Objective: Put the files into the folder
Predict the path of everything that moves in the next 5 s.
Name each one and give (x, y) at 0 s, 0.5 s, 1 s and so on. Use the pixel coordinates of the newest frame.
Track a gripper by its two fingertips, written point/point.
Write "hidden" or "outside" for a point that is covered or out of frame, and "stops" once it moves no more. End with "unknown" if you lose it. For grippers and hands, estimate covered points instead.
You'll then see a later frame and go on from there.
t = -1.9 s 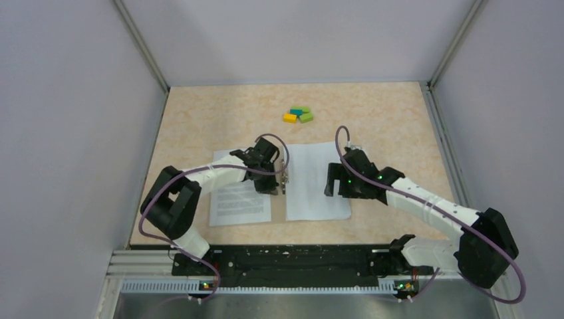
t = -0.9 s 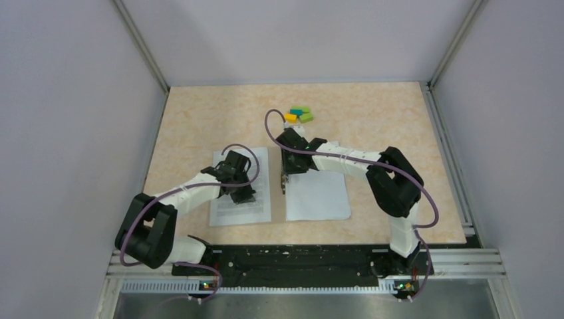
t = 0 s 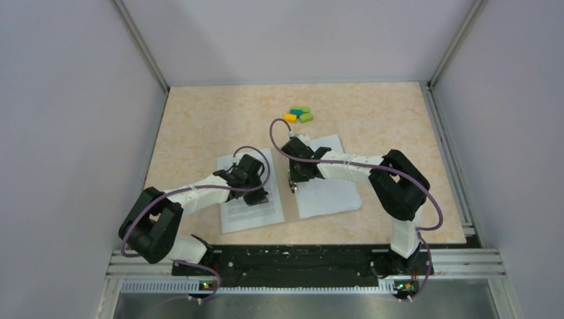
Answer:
robot's left gripper: (267, 200)/(267, 200) (268, 200)/(268, 200) (269, 191)/(269, 191) (252, 192)/(253, 191) (242, 199)/(244, 198) (236, 204)/(238, 203) stops
robot's right gripper: (294, 179)/(295, 179) (297, 181)/(298, 181) (296, 179)/(300, 178) (293, 172)/(297, 171) (287, 178)/(289, 177) (288, 179)/(290, 178) (288, 181)/(289, 180) (293, 185)/(293, 185) (299, 192)/(300, 191) (285, 174)/(289, 172) (287, 176)/(289, 176)

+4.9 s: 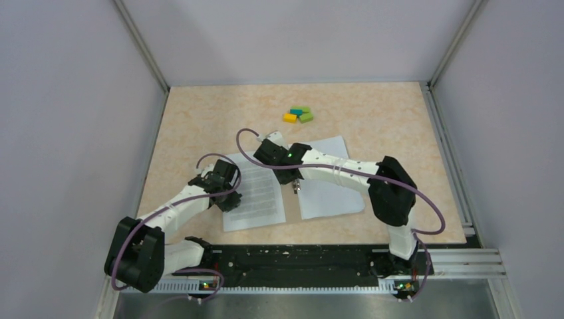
robot's left gripper: (237, 205)/(238, 204) (237, 205)/(238, 204) (237, 205)/(238, 204) (237, 204)/(238, 203) (238, 203)/(239, 202) (240, 201)/(241, 201) (241, 201)/(241, 201) (235, 200)/(239, 197) (228, 197)/(237, 191) (225, 192)/(234, 185) (225, 193)/(234, 186)
robot's right gripper: (287, 177)/(289, 176) (288, 177)/(289, 176) (290, 179)/(292, 178) (293, 182)/(294, 181) (298, 183)/(298, 183) (300, 181)/(300, 181) (301, 182)/(305, 181) (296, 184)/(303, 181) (301, 177)/(318, 173) (318, 222)/(319, 221) (323, 236)/(324, 236)

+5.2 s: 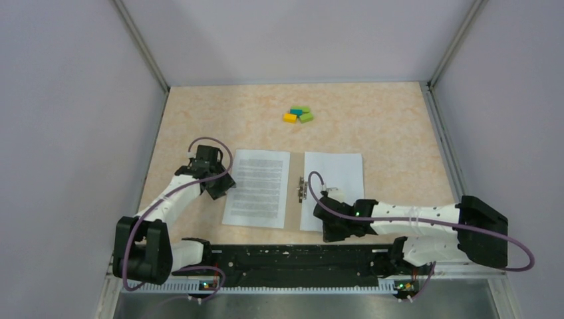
tan folder with papers: (294, 191) (295, 190) (298, 185) (300, 183) (302, 182) (302, 182) (302, 182) (302, 182) (303, 182) (306, 183) (308, 183)
robot's left gripper: (225, 193)/(234, 186) (229, 194)/(239, 188) (239, 196)/(247, 191) (245, 201)/(248, 200) (231, 205)/(240, 201) stops
robot's right gripper: (324, 238)/(325, 238) (327, 232)/(327, 232) (344, 217)/(344, 217) (349, 208)/(349, 208) (324, 186)/(331, 185) (304, 177)/(308, 175) (302, 177)/(305, 176) (302, 177)/(304, 176) (303, 178)/(304, 177) (308, 183)/(308, 183) (310, 184)/(311, 184)

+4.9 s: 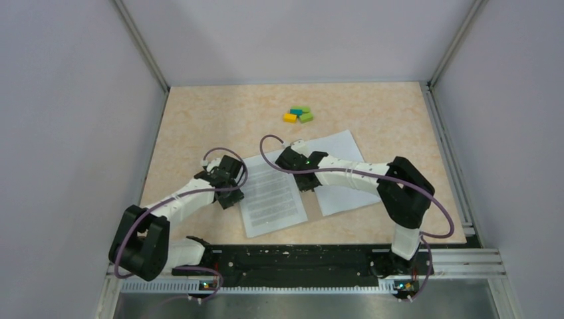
robot's left gripper: (232, 205)/(239, 201) (232, 205)/(239, 201) (232, 205)/(239, 201) (232, 205)/(238, 201) (232, 205)/(238, 200) (232, 204)/(241, 199) (249, 191)/(259, 185) (256, 193)/(266, 185) stops

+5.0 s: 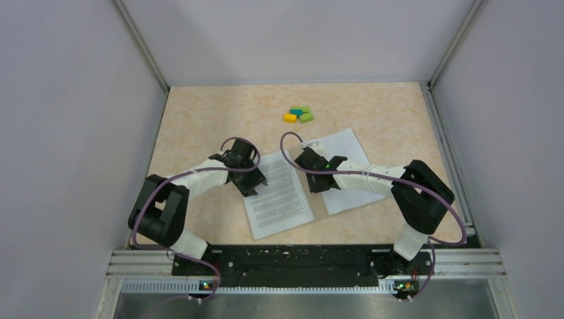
tan folder with papers: (311, 183) (311, 183) (308, 182) (308, 182) (308, 182) (308, 182) (308, 181) (309, 179) (311, 176) (313, 174) (310, 172)
robot's left gripper: (256, 193)/(265, 185) (256, 193)/(266, 185) (255, 186)/(266, 179) (235, 177)/(252, 167) (230, 195)/(247, 184) (230, 197)/(247, 186) (230, 197)/(247, 187) (235, 197)/(251, 186) (240, 193)/(256, 182) (247, 187)/(261, 176) (251, 175)/(263, 164)
robot's right gripper: (317, 187)/(317, 187) (316, 189)/(317, 189) (314, 186)/(318, 185) (308, 178)/(319, 175) (310, 180)/(318, 177) (311, 177)/(313, 177) (311, 176)/(313, 176) (314, 170)/(315, 170) (317, 167)/(319, 167) (320, 164)/(321, 164) (317, 169)/(318, 169)

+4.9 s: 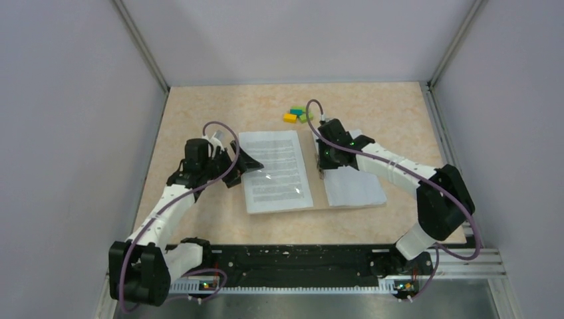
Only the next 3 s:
tan folder with papers: (311, 171) (307, 174) (306, 172) (318, 172) (320, 170) (322, 174) (322, 178)
robot's left gripper: (250, 177)/(262, 166) (253, 172)/(265, 160) (261, 161)/(273, 152) (280, 159)/(295, 153) (309, 155)/(325, 152) (324, 166)/(340, 164) (306, 168)/(325, 166)
robot's right gripper: (319, 166)/(320, 166) (308, 178)/(309, 178) (287, 179)/(292, 179) (304, 155)/(317, 158) (338, 141)/(356, 146) (345, 141)/(365, 146) (335, 152)/(357, 155)

